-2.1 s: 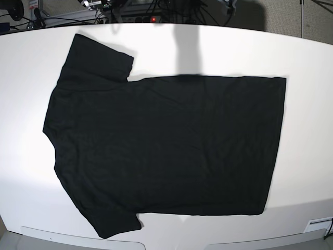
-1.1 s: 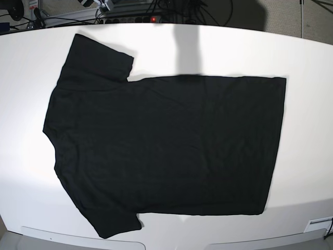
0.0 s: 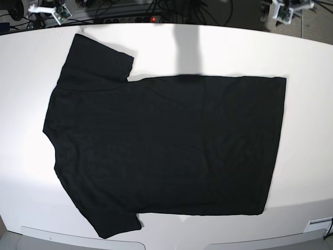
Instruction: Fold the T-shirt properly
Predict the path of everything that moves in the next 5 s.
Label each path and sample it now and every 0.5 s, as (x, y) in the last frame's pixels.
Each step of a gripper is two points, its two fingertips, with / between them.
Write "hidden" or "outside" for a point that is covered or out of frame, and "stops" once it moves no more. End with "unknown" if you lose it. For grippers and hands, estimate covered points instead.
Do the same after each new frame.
black T-shirt: (158, 140) (158, 140) (158, 140) (159, 139) (160, 138) (161, 138) (161, 137) (161, 137) (161, 137) (161, 137) (167, 111)
left gripper: (47, 16)/(40, 18) (52, 33)/(43, 35) (52, 40)/(40, 42) (52, 44)/(39, 45) (56, 50)/(41, 51) (55, 56)/(42, 59) (59, 67)/(47, 71) (75, 75)/(63, 79) (80, 82)/(70, 86) (75, 82)/(72, 84) (74, 45)/(72, 46)
right gripper: (276, 23)/(287, 22) (269, 56)/(282, 54) (267, 82)/(280, 82) (269, 90)/(278, 91) (272, 88)/(275, 88) (271, 86)/(274, 86) (271, 85)/(273, 86) (271, 85)/(273, 86) (270, 85)/(273, 86) (270, 85)/(273, 85) (277, 49)/(279, 50)

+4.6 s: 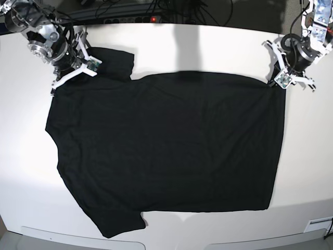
black T-shirt: (161, 137) (169, 104) (167, 106) (169, 127) (170, 130) (171, 131) (171, 132) (171, 132) (172, 131) (173, 119) (173, 100)
left gripper: (74, 82)/(72, 83) (73, 35)/(71, 36) (63, 44)/(61, 45) (58, 90)/(56, 91) (68, 104)/(66, 105) (74, 110)/(72, 112) (73, 114)/(71, 115) (72, 117)/(70, 119) (79, 107)/(77, 108) (81, 89)/(79, 90) (80, 67)/(73, 69)
right gripper: (270, 84)/(273, 85) (278, 40)/(281, 41) (285, 55)/(287, 56) (292, 87)/(295, 88) (289, 103)/(291, 104) (289, 110)/(292, 111) (289, 118)/(291, 119) (288, 126)/(291, 127) (281, 107)/(284, 108) (282, 85)/(285, 85) (292, 74)/(296, 73)

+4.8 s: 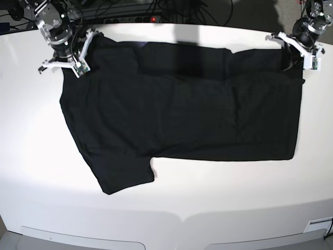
black T-shirt: (174, 105) (171, 93) (169, 86) (169, 86) (169, 86) (169, 87) (169, 87) (168, 87) stops
left gripper: (84, 66)/(82, 68) (74, 68)/(59, 71) (72, 82)/(42, 87) (73, 96)/(36, 102) (71, 108)/(32, 113) (70, 128)/(39, 126) (68, 150)/(53, 136) (72, 166)/(64, 152) (90, 166)/(83, 155) (93, 160)/(88, 153) (90, 161)/(87, 157)
right gripper: (283, 69)/(286, 70) (305, 81)/(312, 77) (311, 107)/(322, 104) (294, 137)/(306, 138) (288, 147)/(298, 147) (284, 150)/(292, 150) (278, 152)/(283, 153) (268, 155)/(271, 156) (264, 156)/(266, 158) stops

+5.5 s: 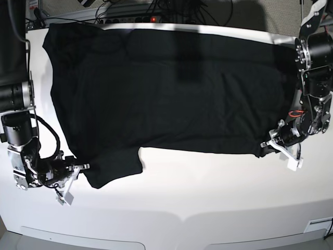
black T-shirt: (164, 91) (163, 91) (165, 87) (169, 76) (169, 68) (168, 66) (168, 66) (169, 66) (170, 66) (176, 66) (214, 70)
left gripper: (86, 165)/(85, 162) (78, 163)/(76, 160) (79, 138)/(79, 135) (67, 111)/(66, 109) (58, 82)/(58, 80) (65, 71)/(65, 67) (63, 78)/(67, 69) (63, 80)/(68, 70) (63, 81)/(69, 70) (69, 87)/(73, 77) (119, 78)/(123, 72)
right gripper: (260, 155)/(262, 156) (261, 155)/(263, 156) (271, 136)/(274, 137) (287, 120)/(290, 121) (292, 103)/(294, 104) (289, 87)/(292, 88) (284, 86)/(292, 88) (288, 81)/(296, 83) (286, 77)/(294, 80) (293, 74)/(296, 76) (323, 94)/(325, 95)

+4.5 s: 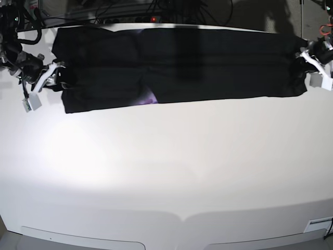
black T-shirt: (176, 66) (214, 70) (207, 71) (199, 70) (190, 69) (188, 69) (188, 69) (190, 70) (190, 70) (191, 71) (193, 72)
left gripper: (69, 87)/(73, 77) (119, 78)/(123, 72) (136, 74)/(140, 68) (136, 79)/(140, 72) (135, 85)/(140, 77) (135, 86)/(140, 78) (132, 83)/(136, 76) (114, 80)/(112, 65) (111, 72)/(109, 57) (126, 70)/(124, 58) (127, 73)/(127, 67)
right gripper: (293, 74)/(296, 76) (323, 94)/(325, 95) (299, 102)/(301, 103) (269, 95)/(271, 97) (239, 89)/(241, 90) (216, 87)/(232, 91) (242, 92)/(255, 94) (250, 87)/(258, 89) (252, 86)/(258, 88) (253, 89)/(259, 90) (253, 89)/(259, 91)

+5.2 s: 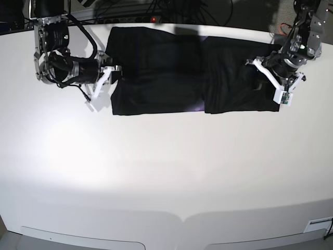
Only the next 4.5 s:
black T-shirt: (193, 73) (193, 73) (193, 74) (208, 75) (207, 77) (206, 78) (210, 75) (213, 73) (216, 72) (230, 75)
left gripper: (126, 75)/(126, 72) (137, 80)/(137, 77) (149, 85)/(148, 82) (191, 84)/(191, 81) (227, 83)/(227, 80) (239, 82)/(239, 79) (249, 74)/(248, 69) (251, 84)/(254, 72) (244, 119)/(257, 97) (191, 142)/(208, 124)
right gripper: (253, 89)/(259, 91) (253, 88)/(259, 89) (252, 86)/(259, 88) (248, 91)/(254, 92) (231, 87)/(237, 88) (225, 82)/(232, 84) (229, 79)/(235, 81) (235, 78)/(241, 80) (242, 78)/(248, 80) (261, 81)/(267, 84)

